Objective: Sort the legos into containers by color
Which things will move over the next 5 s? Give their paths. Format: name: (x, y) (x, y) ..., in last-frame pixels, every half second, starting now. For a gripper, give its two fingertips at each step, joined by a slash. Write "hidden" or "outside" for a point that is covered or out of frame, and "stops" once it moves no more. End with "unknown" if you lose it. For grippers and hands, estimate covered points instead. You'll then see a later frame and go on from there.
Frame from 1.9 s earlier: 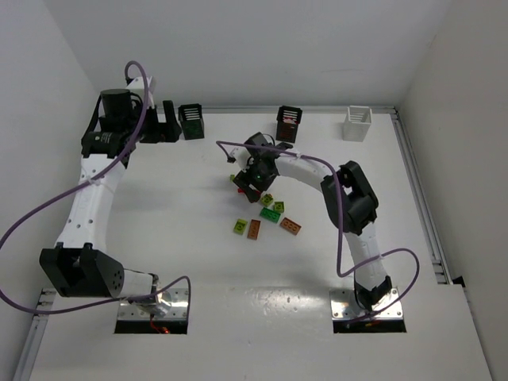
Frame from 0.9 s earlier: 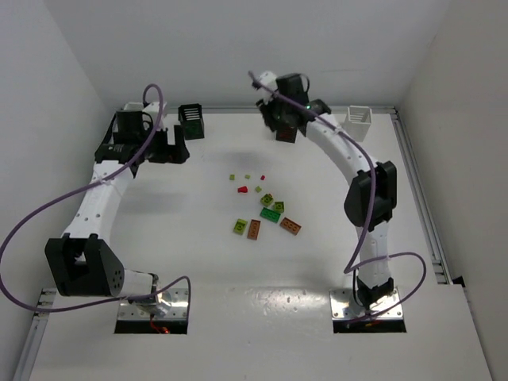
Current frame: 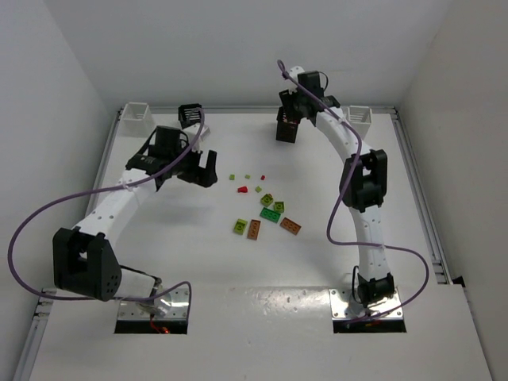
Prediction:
dark green lego brick: (270, 214) (270, 214) (270, 214) hidden hidden hidden hidden hidden hidden hidden (190, 116)
robot's left gripper: (195, 171)/(217, 180) (236, 197)/(248, 214) (259, 210)/(267, 228) (267, 209)/(275, 228) (272, 205)/(279, 225) (269, 213)/(274, 228) (268, 217)/(270, 225) (240, 141)/(246, 146) (198, 105)/(206, 107) (190, 107)/(198, 108) (180, 102)/(197, 104)
robot's right gripper: (287, 113)/(299, 109) (303, 120)/(319, 115) (328, 137)/(345, 134) (333, 138)/(350, 136) (333, 137)/(351, 136) (333, 137)/(350, 136) (332, 137)/(349, 136) (327, 141)/(342, 140) (323, 146)/(338, 146) (321, 150)/(335, 150) (317, 152)/(330, 152)

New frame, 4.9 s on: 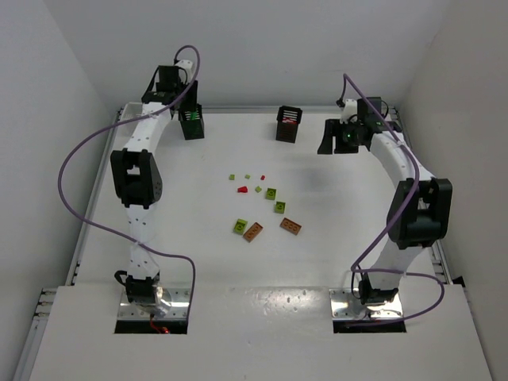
robot's left gripper: (183, 103)/(196, 105) (176, 101)/(198, 104) (159, 94)/(188, 98) (182, 160)/(203, 170) (187, 165)/(206, 176) (175, 173)/(193, 180) (180, 175)/(196, 182) (180, 176)/(196, 182) (181, 175)/(196, 181) (192, 171)/(206, 178) (193, 169)/(208, 174)
robot's right gripper: (318, 151)/(332, 151) (305, 169)/(318, 164) (312, 166)/(334, 150) (307, 178)/(322, 163) (266, 173)/(272, 161) (251, 188)/(252, 169) (240, 199)/(239, 186) (239, 194)/(238, 185) (241, 185)/(241, 184) (271, 110)/(271, 109) (285, 81)/(286, 80)

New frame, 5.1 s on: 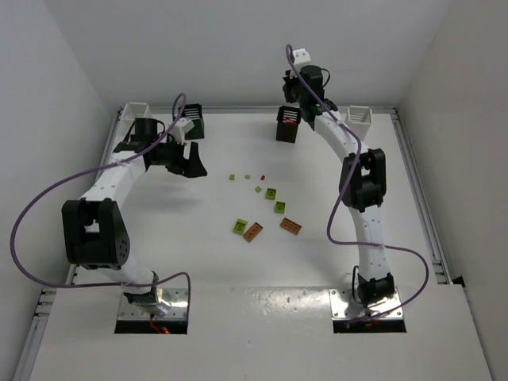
robot's left gripper: (193, 168)/(208, 174) (199, 163)/(216, 170) (205, 152)/(224, 160) (214, 146)/(231, 152) (214, 146)/(231, 151) (210, 149)/(229, 154) (206, 148)/(225, 153) stops
robot's right gripper: (285, 86)/(286, 85) (286, 96)/(287, 96) (281, 105)/(291, 102) (276, 127)/(279, 125) (268, 168)/(271, 162) (264, 181)/(267, 172) (263, 179)/(266, 170) (260, 181)/(263, 173) (261, 177)/(262, 174) (259, 175)/(260, 174) (262, 139)/(263, 138)

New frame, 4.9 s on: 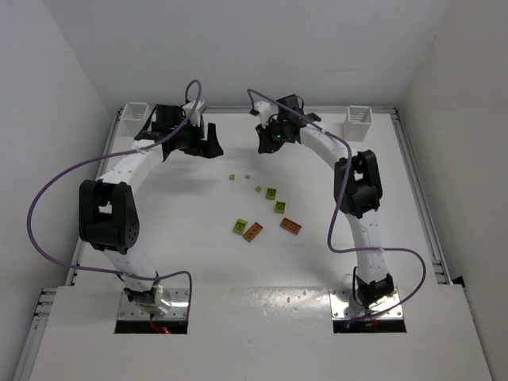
robot's left gripper: (203, 147)/(223, 152) (202, 147)/(222, 152) (201, 147)/(221, 151) (201, 147)/(221, 151) (199, 154)/(219, 158) (197, 156)/(217, 160) (196, 160)/(216, 163) (196, 163)/(215, 165) (198, 161)/(217, 164) (196, 156)/(217, 159) (196, 154)/(217, 158)
robot's right gripper: (260, 150)/(261, 150) (279, 101)/(280, 100) (286, 107)/(287, 106) (284, 108)/(292, 104) (287, 180)/(295, 169) (292, 231)/(298, 213) (285, 229)/(294, 212) (290, 221)/(292, 216) (322, 108)/(328, 106) (351, 99)/(357, 97) (351, 98)/(363, 96)

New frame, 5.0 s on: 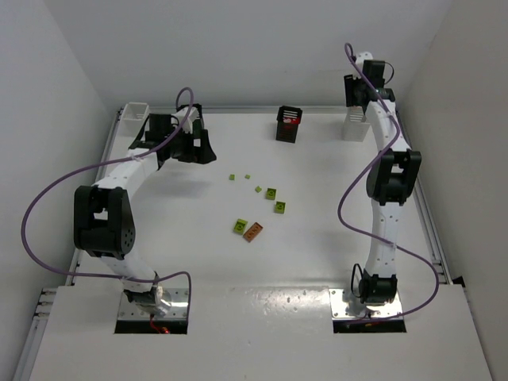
orange-brown lego plate: (253, 232) (253, 232) (253, 232) (253, 232) (253, 232) (254, 225) (260, 198) (313, 129) (345, 101) hidden hidden
robot's left gripper: (196, 154)/(217, 158) (196, 154)/(217, 158) (196, 156)/(214, 159) (176, 155)/(193, 152) (173, 158)/(189, 154) (174, 160)/(190, 157) (175, 161)/(191, 158) (189, 150)/(208, 152) stops
robot's right gripper: (351, 98)/(363, 96) (334, 111)/(344, 108) (284, 202)/(280, 190) (263, 227)/(253, 217) (263, 234)/(252, 224) (258, 238)/(249, 229) (260, 223)/(257, 217) (310, 131)/(315, 129) (342, 102)/(348, 102) (359, 99)/(365, 100) (360, 103)/(366, 105)

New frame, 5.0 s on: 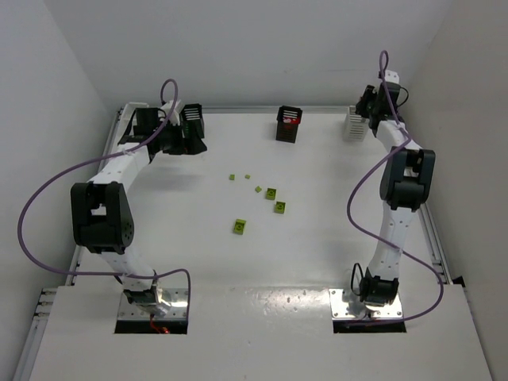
robot's left gripper: (187, 148)/(207, 148) (186, 148)/(207, 148) (212, 174)/(229, 186) (234, 214)/(242, 234) (243, 218)/(261, 236) (231, 217)/(250, 231) (236, 225)/(243, 230) (209, 170)/(217, 172) (140, 106)/(149, 105) (136, 118)/(144, 116) (128, 110)/(139, 106)
robot's right gripper: (359, 104)/(365, 106) (354, 105)/(367, 108) (347, 113)/(361, 112) (343, 141)/(358, 140) (344, 140)/(359, 139) (343, 144)/(358, 142) (342, 144)/(357, 142) (325, 140)/(337, 136) (302, 141)/(313, 135) stops

